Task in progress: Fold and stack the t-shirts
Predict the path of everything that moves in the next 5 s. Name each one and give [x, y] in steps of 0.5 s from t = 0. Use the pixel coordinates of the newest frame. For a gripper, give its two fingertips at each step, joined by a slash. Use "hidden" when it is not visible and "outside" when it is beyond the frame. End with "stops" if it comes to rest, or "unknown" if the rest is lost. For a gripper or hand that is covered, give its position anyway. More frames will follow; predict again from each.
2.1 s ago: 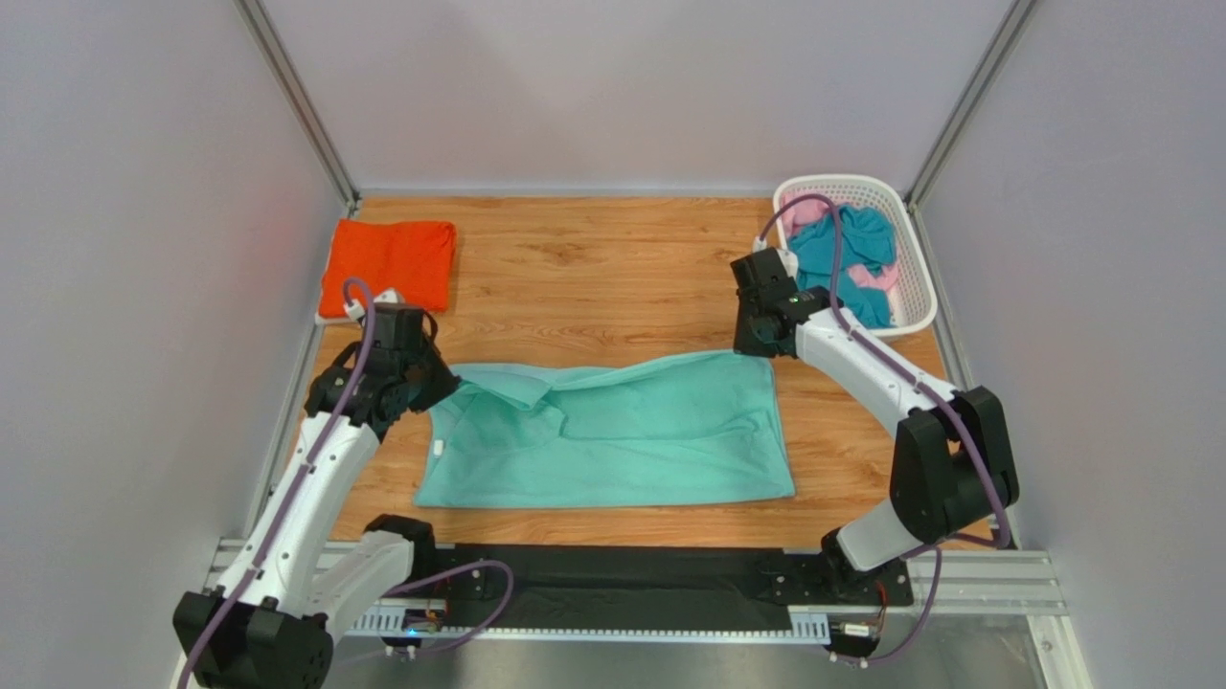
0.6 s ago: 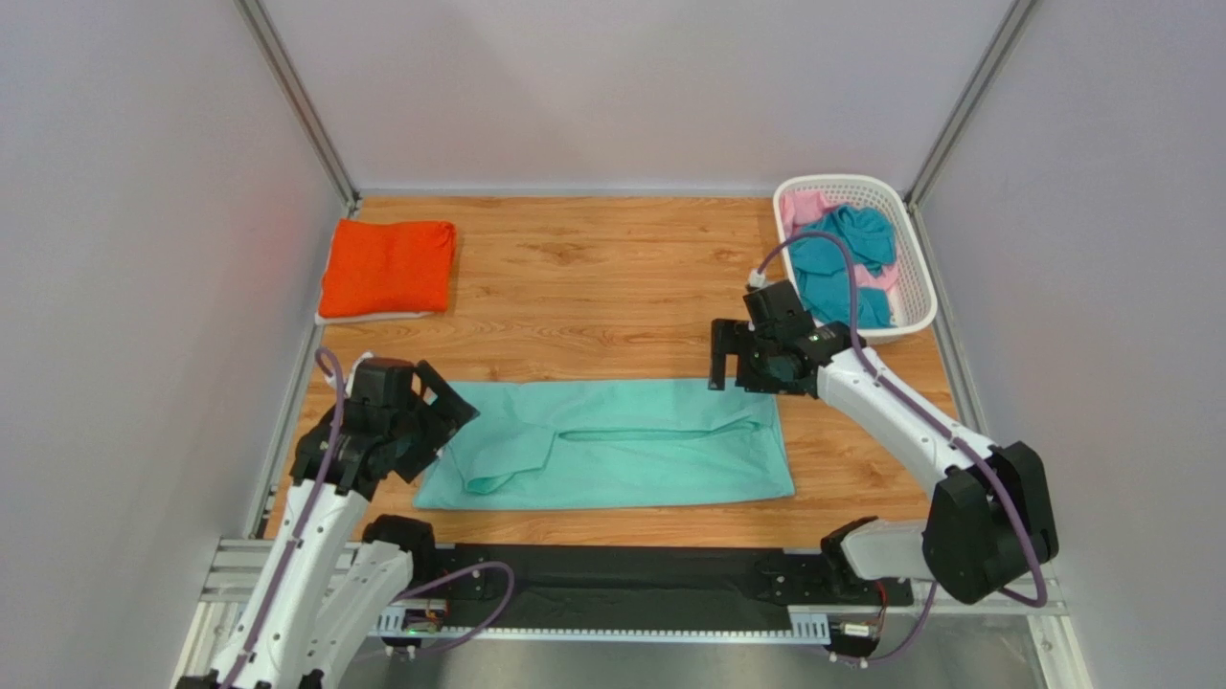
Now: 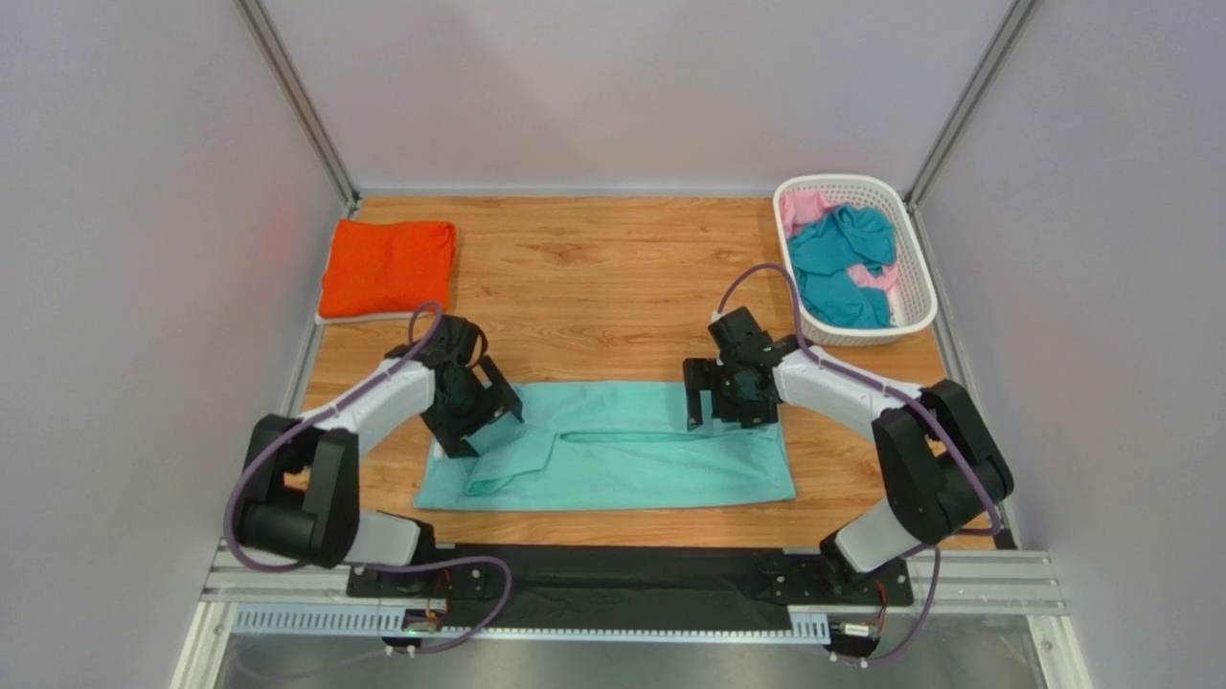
mint green t-shirt: [607, 446] [616, 429] [614, 433] [609, 433] [609, 433] [609, 431] [626, 415] [642, 382] [644, 367] stops
robot's left gripper: [478, 452]/[520, 419] [520, 356]/[561, 331] [559, 316]/[603, 300] [569, 301]/[613, 287] [495, 259]/[548, 242] [462, 447]/[507, 424] [464, 453]/[509, 429] [483, 449]/[527, 427] [509, 461]/[555, 445] [545, 489]/[588, 482] [575, 510]/[599, 506]
robot's right gripper: [690, 427]/[742, 425] [686, 465]/[735, 461] [629, 553]/[671, 528] [602, 541]/[644, 509] [600, 416]/[651, 394] [574, 359]/[620, 340] [589, 344]/[635, 328] [624, 307]/[670, 298] [621, 296]/[666, 287] [659, 354]/[712, 349] [701, 471]/[752, 474]

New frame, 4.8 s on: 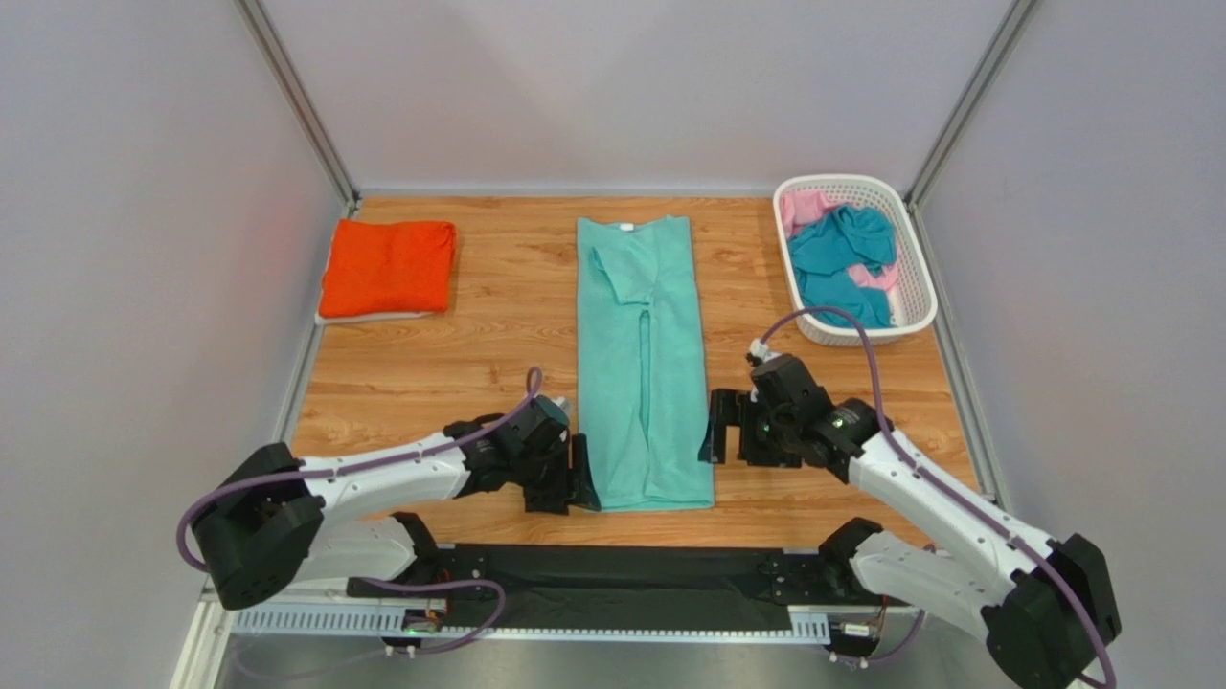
mint green t-shirt: [644, 367] [644, 367] [640, 369] [649, 370] [647, 340] [647, 330] [646, 327] [646, 325] [646, 325] [641, 313] [634, 294]
robot's left gripper: [569, 510]/[600, 506] [590, 508]/[590, 508] [588, 511]/[588, 511] [589, 499]/[589, 499] [596, 396]/[596, 396] [602, 339]/[602, 339] [593, 327]/[593, 327] [582, 330]/[619, 323] [548, 343]/[597, 331] [528, 385]/[578, 372] [521, 385]/[572, 373]
robot's right gripper: [701, 457]/[752, 459] [697, 500]/[733, 502] [691, 502]/[692, 502] [704, 495]/[704, 495] [704, 402]/[704, 402] [698, 361]/[698, 361] [694, 344]/[695, 344] [673, 324]/[718, 330] [680, 337]/[729, 341] [619, 377]/[664, 373] [594, 325]/[638, 322]

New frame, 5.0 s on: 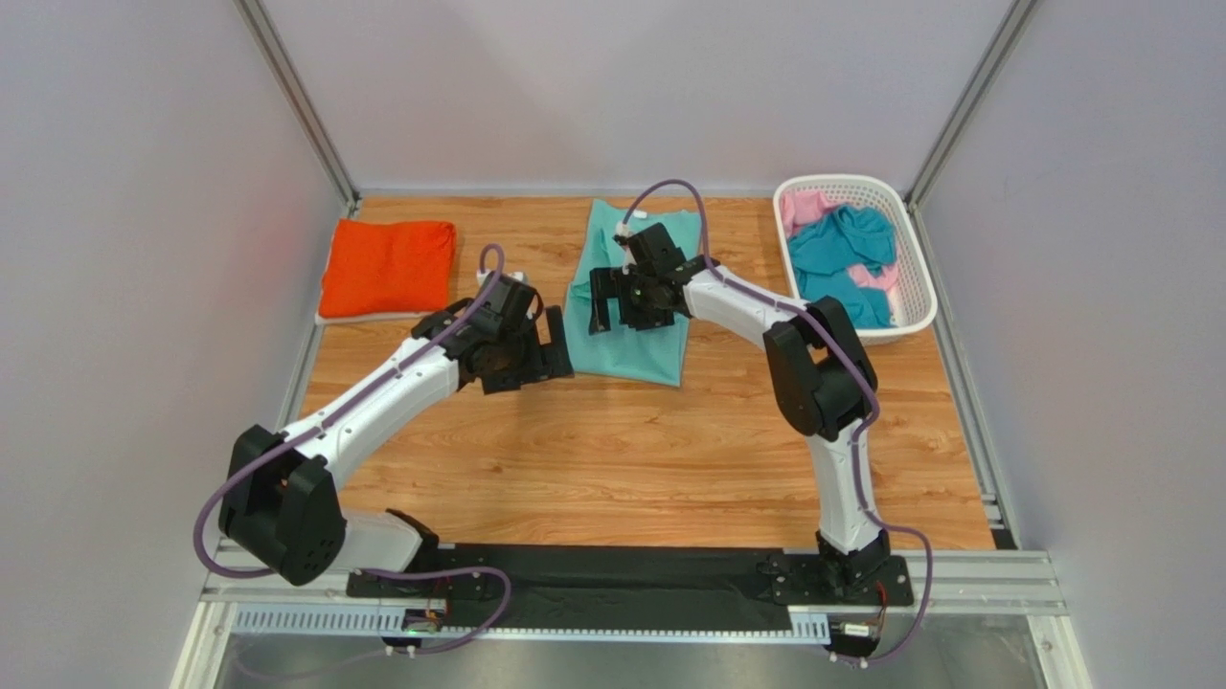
mint green t-shirt: [634, 295] [634, 281] [632, 278] [632, 278] [632, 278] [632, 278] [632, 278] [632, 277] [630, 276] [626, 290] [613, 347]
robot's left gripper: [521, 385]/[571, 373] [525, 387]/[575, 375] [550, 365]/[573, 358] [562, 356]/[562, 356] [564, 354]/[564, 354] [540, 355]/[556, 350] [550, 349]/[568, 343] [567, 350]/[567, 350] [569, 350]/[569, 350] [567, 353]/[567, 353] [537, 443]/[537, 443]
robot's right gripper: [595, 329]/[638, 325] [601, 312]/[646, 309] [590, 303]/[633, 300] [600, 281]/[643, 281] [614, 269]/[654, 272] [632, 246]/[678, 245] [668, 344]/[716, 348] [651, 363]/[690, 365] [664, 364]/[680, 364] [674, 362]/[674, 362] [679, 442]/[679, 442]

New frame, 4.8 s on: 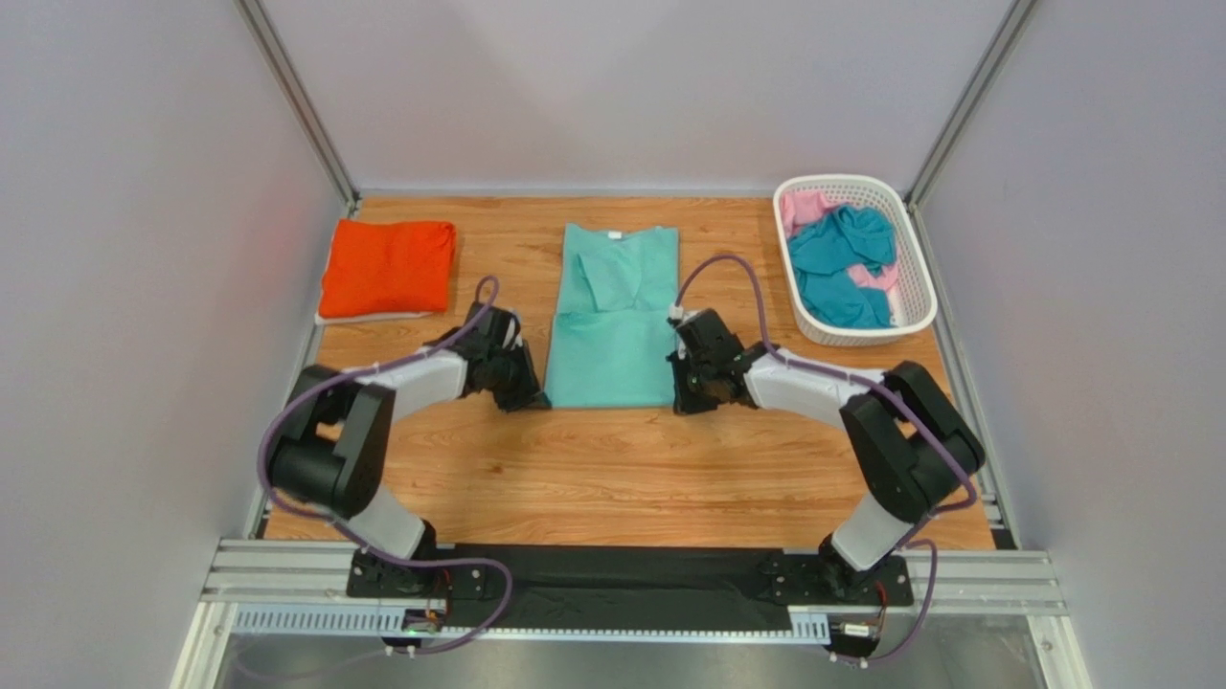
mint green t-shirt: [617, 320] [605, 409] [593, 428] [584, 423] [575, 417] [573, 415] [573, 415] [576, 411] [591, 398] [605, 383] [612, 381]
robot's left gripper: [549, 404]/[549, 404] [514, 460]/[514, 460] [481, 452]/[481, 452] [492, 409]/[492, 409] [514, 364]/[514, 364] [520, 361]/[520, 361] [517, 359]/[517, 359] [511, 356]/[511, 356] [519, 323]/[519, 323] [567, 303]/[567, 303] [592, 308]/[592, 308]
robot's right gripper: [678, 407]/[678, 407] [658, 500]/[658, 500] [651, 484]/[651, 484] [672, 436]/[673, 436] [658, 429]/[667, 425] [624, 439]/[639, 426] [602, 439]/[616, 422] [595, 443]/[598, 440] [615, 410]/[618, 409] [652, 390]/[654, 390] [678, 396]/[681, 397]

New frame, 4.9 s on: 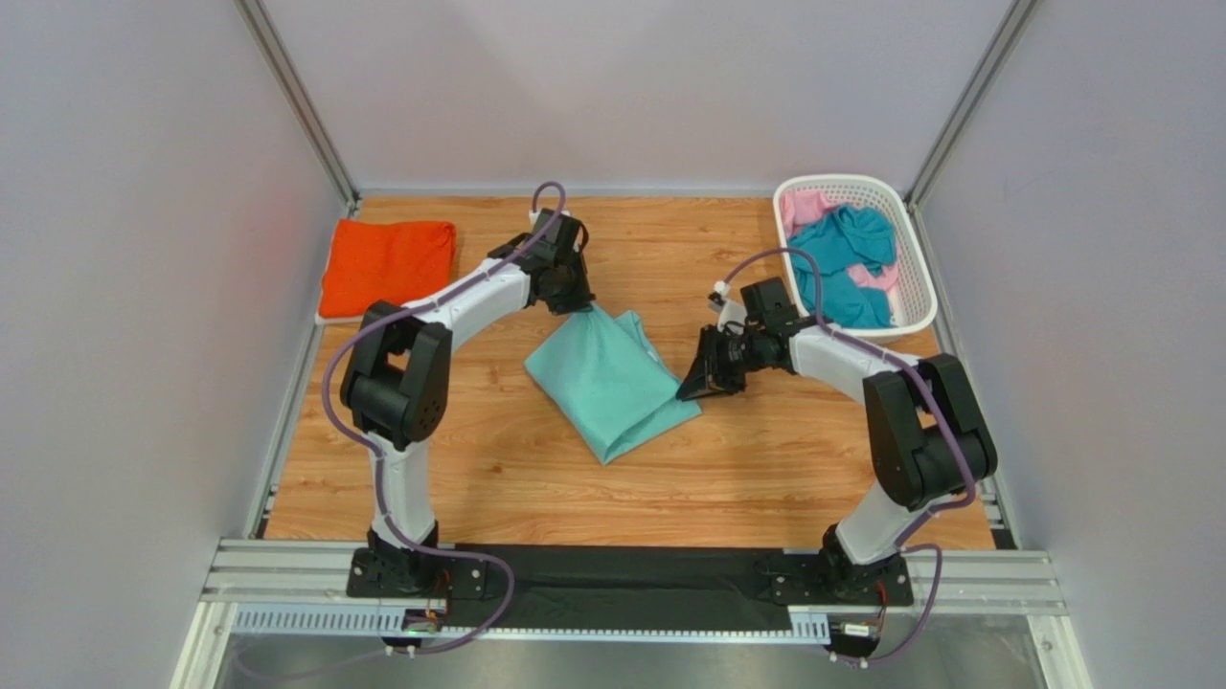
mint green t-shirt: [611, 381] [617, 384] [619, 385] [616, 385] [626, 388] [648, 400] [663, 402] stops
robot's left gripper: [591, 307]/[591, 307] [612, 315]/[612, 315] [613, 312]/[613, 312] [610, 308]/[610, 308] [614, 304]/[614, 304] [654, 327]/[654, 327] [663, 336]/[670, 338] [646, 282]/[693, 292] [608, 358]/[654, 365] [609, 389]/[654, 391] [597, 408]/[642, 404]
robot's right gripper: [677, 394]/[680, 396] [685, 402]/[693, 405] [669, 397]/[689, 398] [665, 405]/[666, 405] [673, 411]/[673, 411] [710, 437]/[710, 437] [719, 436]/[727, 439] [704, 384]/[747, 390] [611, 439]/[646, 429] [615, 452]/[651, 447] [641, 469]/[679, 461]

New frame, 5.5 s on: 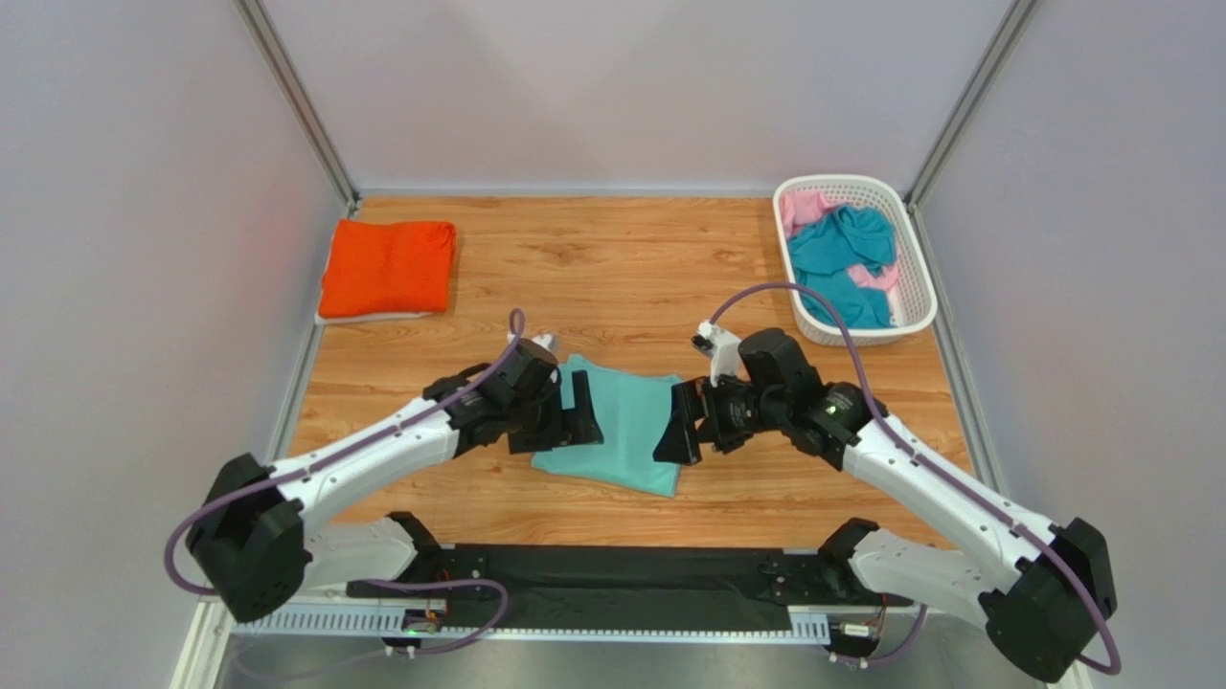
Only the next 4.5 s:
mint green t-shirt: [613, 425] [613, 425] [616, 425] [606, 412] [550, 354] [454, 273] [426, 254] [411, 253] stops
robot's left gripper: [552, 445]/[600, 437] [514, 427]/[564, 421] [550, 423]/[576, 422] [570, 409]/[570, 409] [502, 323]/[502, 323] [421, 240]/[421, 240] [399, 205]/[399, 205] [364, 214]/[364, 214] [350, 245]/[350, 245] [330, 264]/[379, 252]
robot's right gripper: [655, 454]/[692, 438] [681, 430]/[730, 426] [685, 432]/[735, 428] [698, 430]/[750, 425] [719, 417]/[774, 410] [729, 411]/[785, 408] stops

